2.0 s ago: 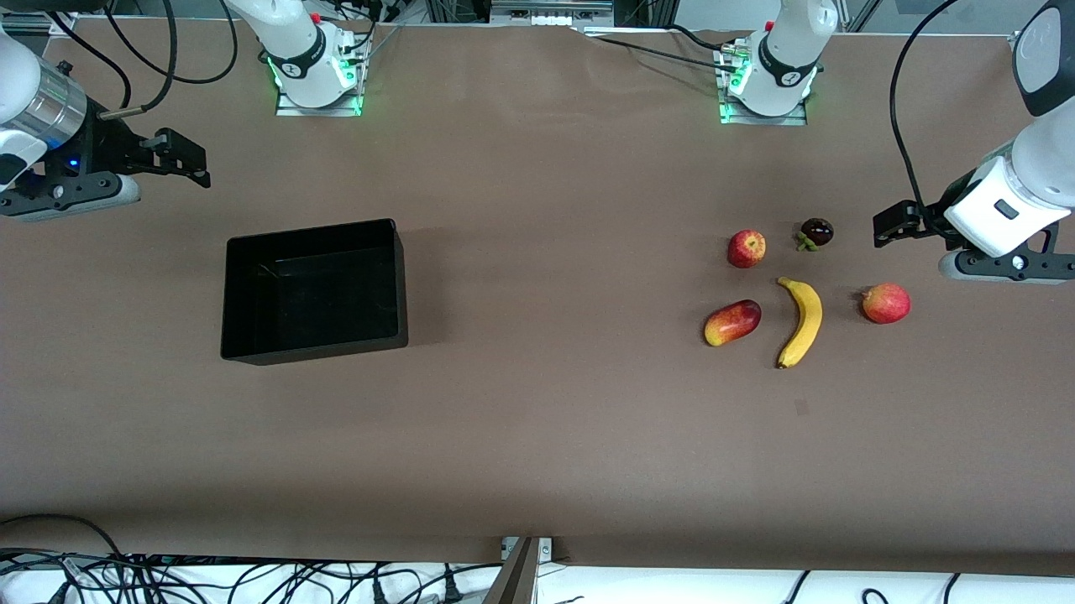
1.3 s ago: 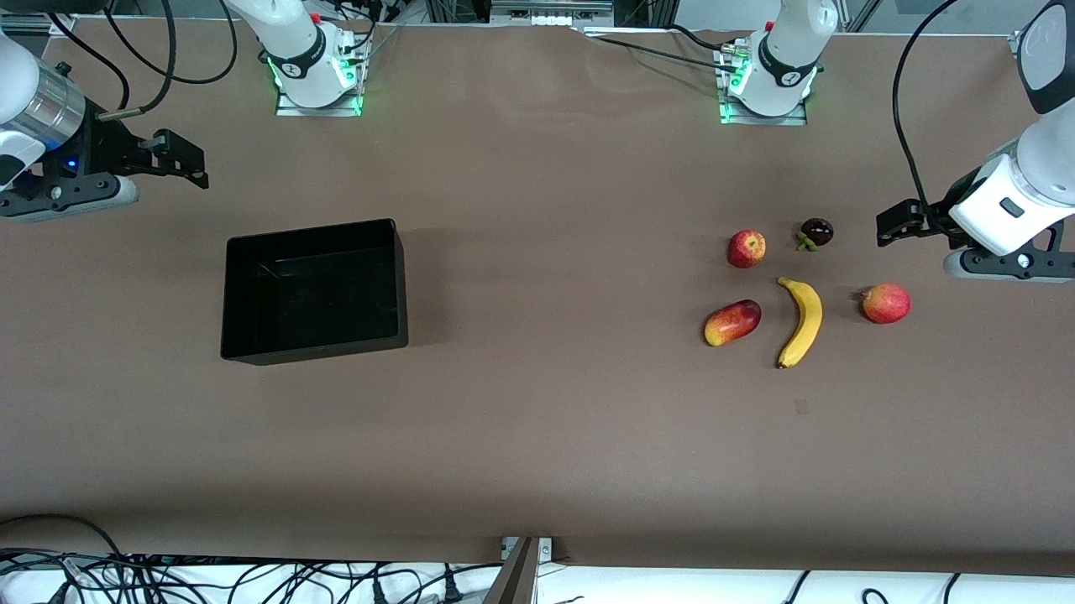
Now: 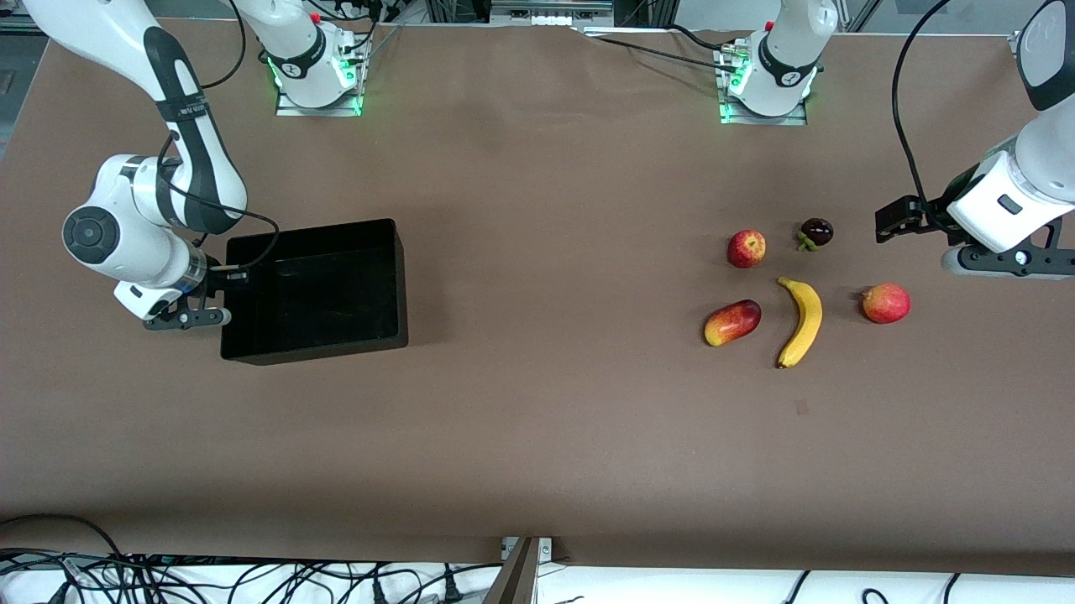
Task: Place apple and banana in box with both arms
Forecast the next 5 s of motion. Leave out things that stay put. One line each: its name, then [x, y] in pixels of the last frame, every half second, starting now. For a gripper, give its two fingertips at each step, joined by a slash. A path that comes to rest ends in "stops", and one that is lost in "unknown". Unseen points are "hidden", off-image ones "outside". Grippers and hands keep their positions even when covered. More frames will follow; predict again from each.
black box: [314, 292] [314, 292] [335, 300] [465, 296] [568, 294] [605, 295] [616, 295] stops
robot's left gripper: [880, 237]/[945, 240] [879, 236]/[945, 239] [880, 233]/[945, 236] [880, 233]/[945, 236] [880, 233]/[945, 236] [871, 234]/[935, 238] [869, 234]/[932, 237] [868, 234]/[931, 237] [814, 235]/[870, 239] [750, 250]/[797, 254] [734, 251]/[776, 252]
robot's right gripper: [214, 292]/[258, 289] [235, 287]/[247, 286] [259, 292]/[260, 292] [370, 292]/[371, 291] [491, 274]/[492, 274] [528, 275]/[530, 275] [532, 277]/[539, 277] [469, 288]/[512, 290] [342, 259]/[401, 261] [199, 212]/[257, 210] [152, 207]/[211, 204]

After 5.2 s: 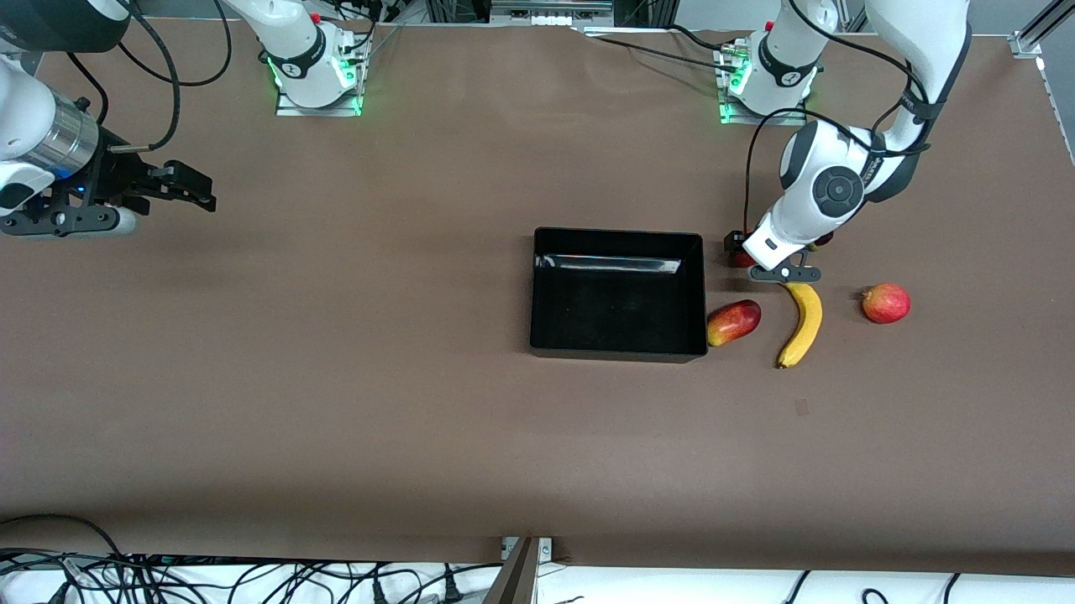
red apple: [746, 248] [746, 248] [742, 235] [660, 257] hidden [652, 280] stops
yellow banana: [805, 320] [805, 320] [805, 320] [805, 320] [805, 320] [805, 320] [805, 320] [805, 320] [805, 320] [730, 306] [651, 292]
robot's left gripper: [732, 252]/[768, 253] [740, 249]/[769, 250] [727, 239]/[761, 238] [644, 274]/[674, 270] [639, 281]/[673, 277] [672, 283]/[719, 274] [807, 311]/[860, 310] [786, 323]/[829, 334] [799, 325]/[814, 330] [804, 318]/[822, 324] [643, 282]/[662, 284]
robot's right gripper: [150, 209]/[210, 206] [141, 213]/[204, 209] [130, 219]/[194, 217] stops

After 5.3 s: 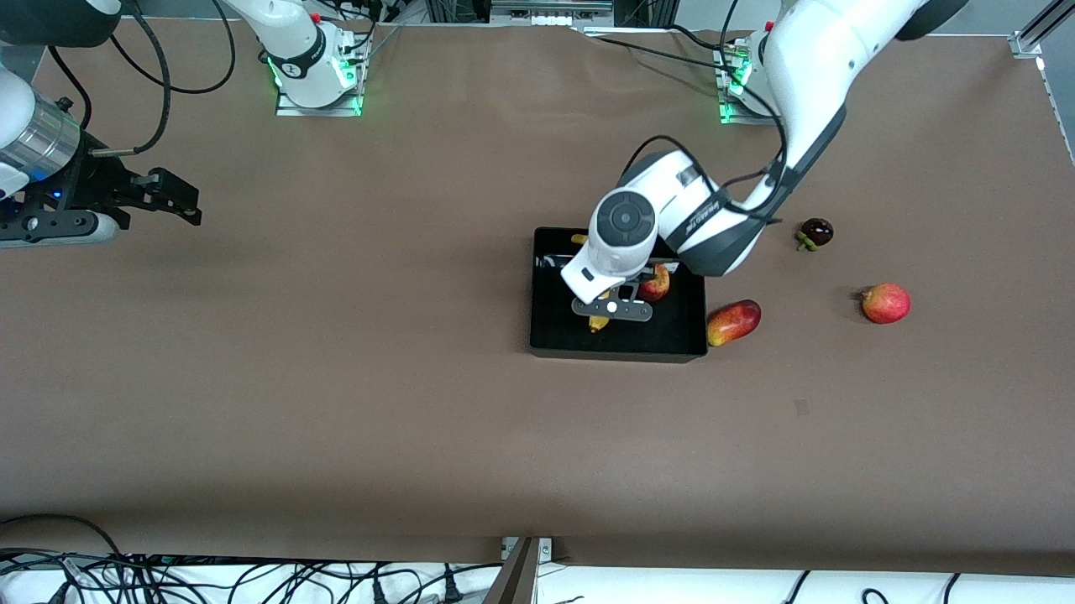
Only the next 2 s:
robot's left gripper: [602, 279]/[619, 280] [589, 283]/[605, 284] [632, 307]/[678, 304] [745, 284]/[806, 280] [862, 257]/[927, 266]

